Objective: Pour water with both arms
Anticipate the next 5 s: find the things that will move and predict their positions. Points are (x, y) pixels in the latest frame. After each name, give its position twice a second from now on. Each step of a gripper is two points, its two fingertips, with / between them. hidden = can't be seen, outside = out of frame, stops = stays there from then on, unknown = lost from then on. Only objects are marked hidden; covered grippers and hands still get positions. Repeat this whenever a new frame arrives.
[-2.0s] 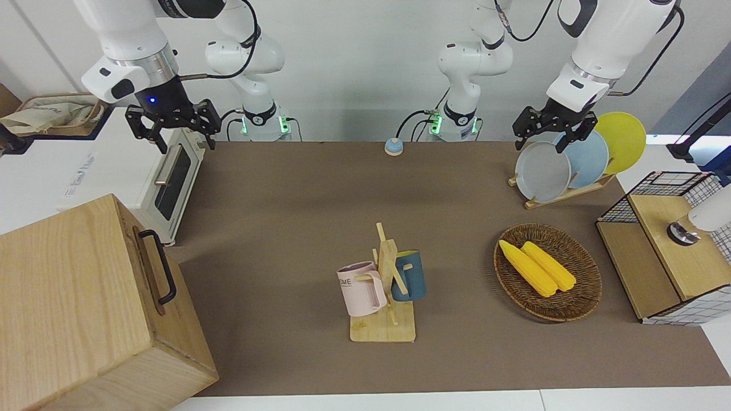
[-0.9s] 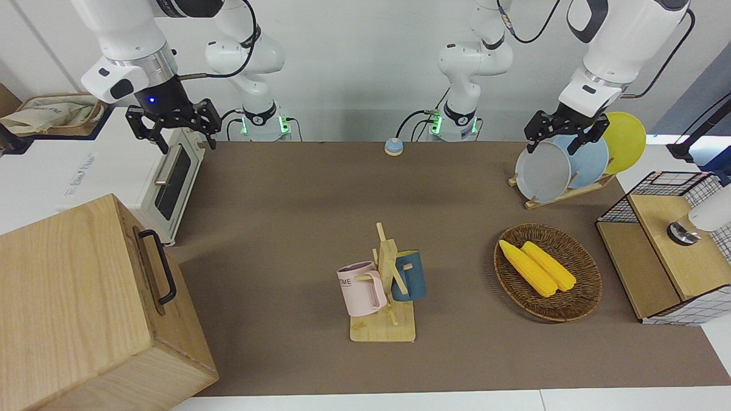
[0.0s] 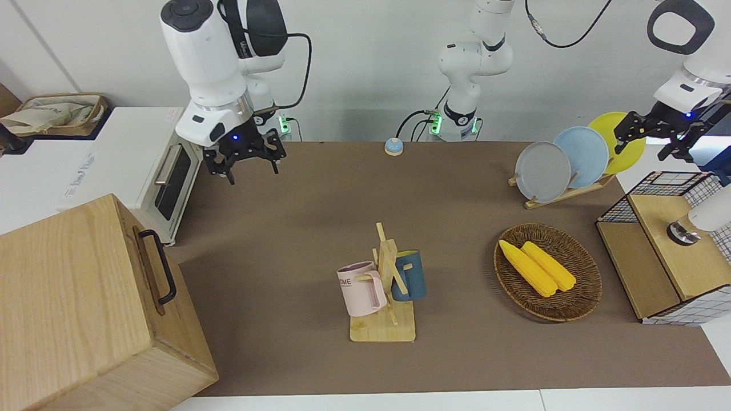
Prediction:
pink mug: (362, 289) (362, 289) (362, 289) (362, 289) (362, 289) (362, 290) (348, 293) (328, 292) (296, 279) (310, 246) (346, 209)
white bottle with metal base: (706, 216) (706, 216) (706, 216) (706, 216) (706, 216) (707, 217) (708, 219) (709, 220) (708, 219) (713, 209) (720, 194)
left gripper: (233, 184)/(278, 174) (284, 227)/(325, 211) (308, 254)/(348, 235) (316, 279)/(353, 262) (332, 284)/(343, 276) (336, 284)/(341, 279) (322, 287)/(327, 282) (303, 284)/(307, 280) (270, 271)/(276, 267) (289, 237)/(295, 234) (330, 199)/(335, 196)
right gripper: (617, 152)/(660, 160) (652, 152)/(695, 160) (676, 160)/(721, 169) (690, 179)/(730, 185) (696, 201)/(730, 208) (697, 213)/(727, 215) (696, 219)/(726, 221) (698, 223)/(727, 225) (699, 224)/(728, 224) (707, 214)/(730, 214) (717, 199)/(730, 199)

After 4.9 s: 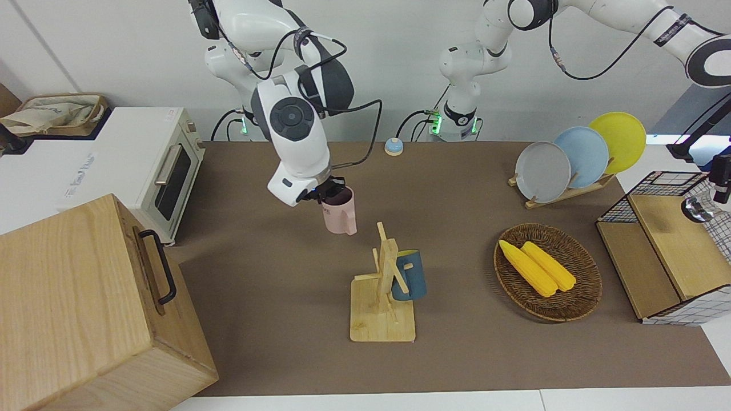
pink mug: (338, 211) (392, 195) (429, 195) (432, 201) (435, 206) stops
white bottle with metal base: (720, 198) (717, 171) (693, 152) (645, 151) (597, 150) (561, 150) (521, 156) (482, 156) (469, 158) (458, 160) (447, 162)
left gripper: (321, 202)/(327, 199) (382, 185)/(387, 182) (422, 183)/(427, 180) (426, 189)/(431, 186) (431, 195)/(435, 191) (424, 182)/(437, 188) (365, 163)/(402, 169) (285, 153)/(327, 153) (246, 146)/(290, 145) (211, 139)/(255, 138) (175, 132)/(220, 131)
right gripper: (717, 203)/(730, 203) (714, 176)/(729, 176) (686, 158)/(714, 155) (633, 158)/(663, 155) (580, 159)/(611, 154) (542, 159)/(575, 155) (504, 163)/(536, 161) (465, 158)/(499, 159) (452, 159)/(487, 160) (441, 161)/(477, 161) (429, 163)/(466, 162)

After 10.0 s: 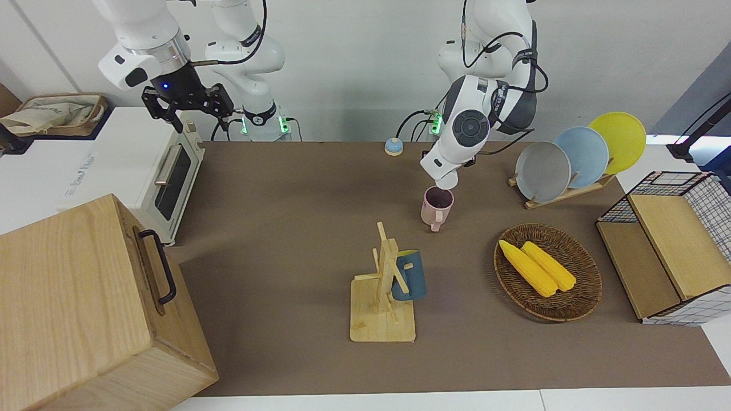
white bottle with metal base: (447, 172) (449, 170) (451, 168) (463, 168) (538, 169) (632, 152) (700, 153) (721, 175) (728, 198) (725, 212) (717, 222)
right gripper: (429, 169)/(464, 169) (432, 169)/(467, 167) (434, 168)/(469, 166) (445, 171)/(480, 167) (520, 177)/(554, 172) (613, 164)/(647, 156) (689, 161)/(720, 156) (715, 181)/(729, 179) (724, 199)/(730, 199) (720, 213)/(730, 213) (711, 225)/(730, 225)

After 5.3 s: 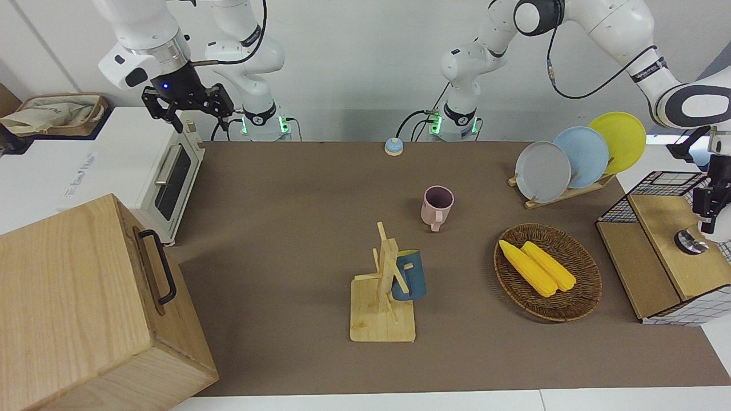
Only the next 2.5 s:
right gripper: (706, 232)/(730, 231) (702, 227)/(730, 227) (695, 216)/(730, 214) (682, 197)/(722, 195) (665, 173)/(705, 176) (649, 151)/(690, 159)

